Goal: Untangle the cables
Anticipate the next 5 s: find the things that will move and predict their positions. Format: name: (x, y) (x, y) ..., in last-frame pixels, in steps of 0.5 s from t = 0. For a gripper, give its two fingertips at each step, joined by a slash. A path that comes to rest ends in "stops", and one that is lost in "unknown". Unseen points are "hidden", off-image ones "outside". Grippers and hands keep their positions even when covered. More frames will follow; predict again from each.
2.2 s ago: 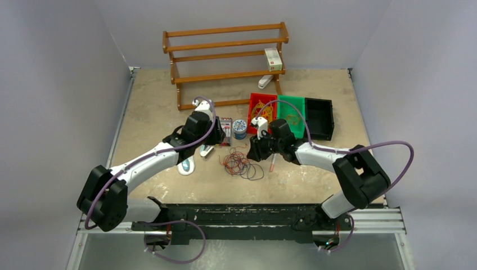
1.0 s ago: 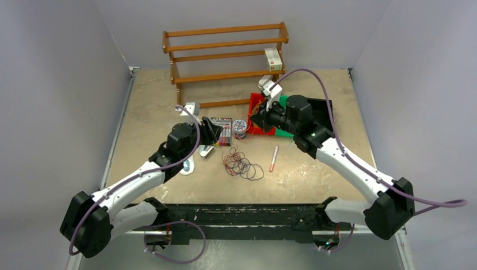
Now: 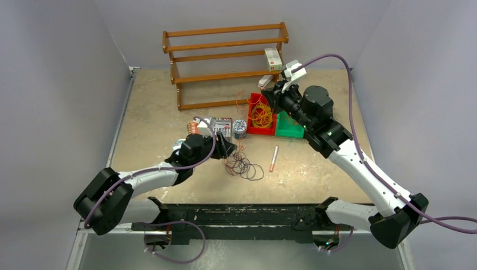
thin orange cable: (243, 122) (243, 122) (243, 122) (278, 91) (290, 90) (292, 98) (292, 105) (290, 111) (290, 115) stops
robot's left gripper: (228, 144)/(236, 145) (231, 152)/(239, 154) (237, 155)/(240, 156) (239, 155)/(240, 155) (235, 155)/(236, 155) (232, 156)/(233, 157) stops
robot's right gripper: (262, 90)/(262, 90) (262, 89)/(262, 89) (262, 89)/(262, 89) (289, 70)/(289, 70) (300, 66)/(300, 66) (308, 73)/(308, 73) (300, 87)/(300, 87) (299, 93)/(299, 93) (300, 101)/(300, 101) (296, 109)/(296, 109) (293, 106)/(293, 106)

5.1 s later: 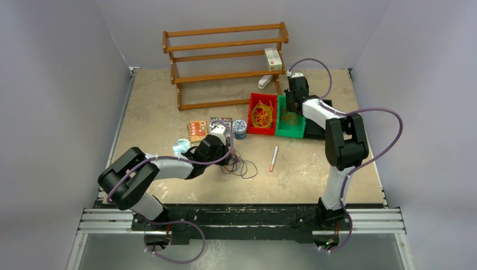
robot's left gripper: (231, 155)/(231, 155) (230, 155)/(231, 155) (228, 151)/(232, 152) (219, 148)/(225, 149) (215, 151)/(220, 152) (214, 151)/(220, 151) stops
robot's right gripper: (293, 107)/(293, 107) (293, 94)/(301, 94) (289, 89)/(299, 88) (257, 112)/(265, 108) (238, 133)/(243, 128) (229, 154)/(232, 144) (225, 155)/(228, 147) (225, 148)/(225, 148) (222, 142)/(224, 136) (222, 151)/(225, 144) (223, 152)/(224, 148)

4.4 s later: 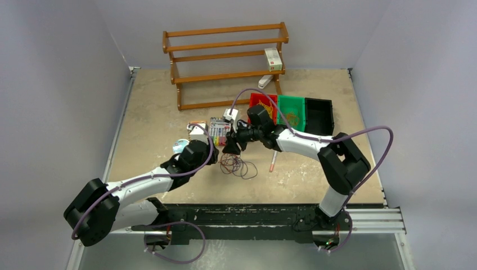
thin orange cable: (231, 160) (231, 160) (231, 160) (231, 157) (230, 155) (230, 154) (228, 153) (227, 150) (227, 146) (228, 131) (223, 98)
robot's left gripper: (211, 150)/(218, 150) (211, 150)/(218, 150) (211, 150)/(218, 150) (208, 142)/(220, 142) (216, 138)/(227, 140) (219, 131)/(229, 133) (226, 128)/(227, 128) (224, 123)/(225, 123) (225, 114)/(226, 115) (227, 102)/(228, 102) (219, 63)/(220, 63)
robot's right gripper: (222, 151)/(225, 144) (223, 152)/(224, 148) (224, 151)/(224, 151) (225, 135)/(225, 135) (222, 126)/(222, 126) (222, 127)/(222, 127) (223, 125)/(223, 124) (240, 121)/(251, 113) (234, 136)/(243, 127) (219, 128)/(225, 121) (215, 142)/(218, 138)

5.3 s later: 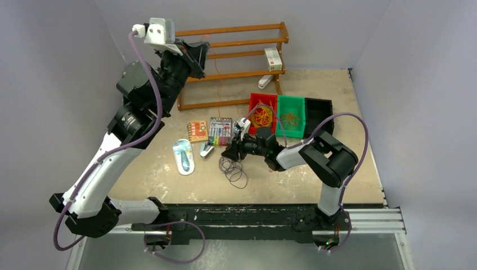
thin orange cable: (215, 78) (196, 65) (205, 77) (210, 89) (211, 91) (211, 92) (212, 93) (224, 116) (257, 116) (281, 117) (289, 118)
robot's left gripper: (206, 41)/(208, 42) (195, 19)/(197, 19) (206, 40)/(207, 40) (211, 52)/(213, 53) (213, 53)/(214, 53) (213, 54)/(214, 54) (213, 56)/(214, 56) (210, 78)/(221, 79) (209, 93)/(224, 94) (214, 113)/(227, 114) (217, 124)/(230, 125)
robot's right gripper: (221, 153)/(225, 148) (229, 163)/(233, 157) (234, 138)/(241, 128) (231, 127)/(240, 114) (213, 116)/(220, 103) (204, 117)/(209, 105) (206, 110)/(206, 110) (224, 109)/(224, 109) (256, 98)/(256, 98) (272, 96)/(272, 96) (284, 94)/(284, 94)

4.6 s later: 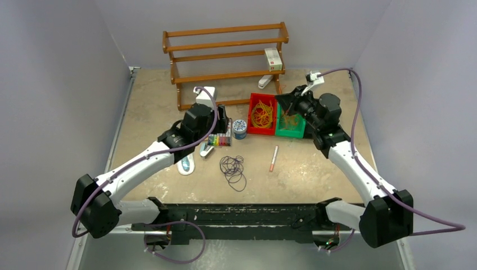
robot's right gripper: (276, 95)/(276, 95) (284, 95)/(284, 95) (280, 96)/(280, 96) (280, 102)/(280, 102) (282, 101)/(282, 101) (281, 92)/(281, 92) (282, 101)/(282, 101) (287, 108)/(287, 108) (285, 108)/(285, 108) (284, 111)/(284, 111) (283, 100)/(291, 100)

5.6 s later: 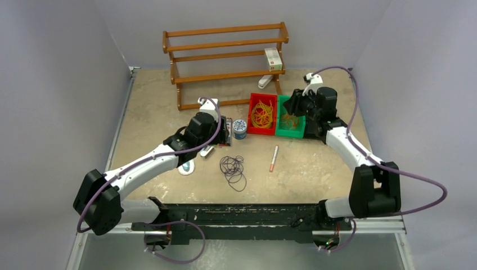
thin dark purple cable: (233, 172) (233, 172) (233, 172) (233, 169) (229, 160) (227, 154) (229, 153) (230, 152) (234, 147) (235, 145) (236, 143)
robot's left gripper: (216, 131)/(228, 132) (215, 140)/(227, 141) (204, 131)/(216, 131) (202, 133)/(214, 133) (200, 138)/(213, 137) (205, 138)/(218, 137) (214, 134)/(226, 134) (219, 139)/(228, 138) (217, 151)/(222, 151) (211, 146)/(220, 145) (218, 146)/(228, 147)
robot's right gripper: (283, 103)/(290, 102) (245, 142)/(250, 132) (234, 162)/(237, 151) (233, 156)/(233, 155) (229, 140)/(229, 140) (227, 133)/(227, 133) (225, 135)/(225, 135) (226, 128)/(226, 128) (239, 105)/(239, 105) (246, 91)/(246, 91) (246, 92)/(246, 92)

